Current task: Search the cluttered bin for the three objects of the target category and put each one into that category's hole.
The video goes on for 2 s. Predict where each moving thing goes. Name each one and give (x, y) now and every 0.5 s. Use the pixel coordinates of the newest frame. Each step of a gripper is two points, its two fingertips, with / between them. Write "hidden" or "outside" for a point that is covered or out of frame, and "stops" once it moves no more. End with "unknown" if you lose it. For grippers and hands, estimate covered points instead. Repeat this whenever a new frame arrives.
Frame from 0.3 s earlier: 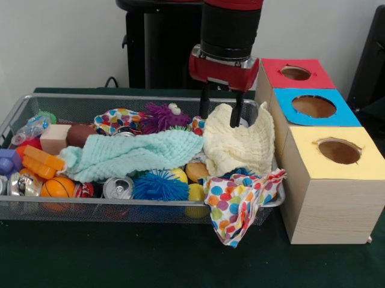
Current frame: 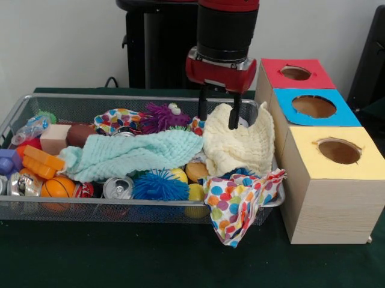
gripper: (223, 127)/(201, 121) (207, 132)/(185, 125) (211, 134)/(191, 127) (227, 137)/(207, 131) (222, 149)/(203, 143)

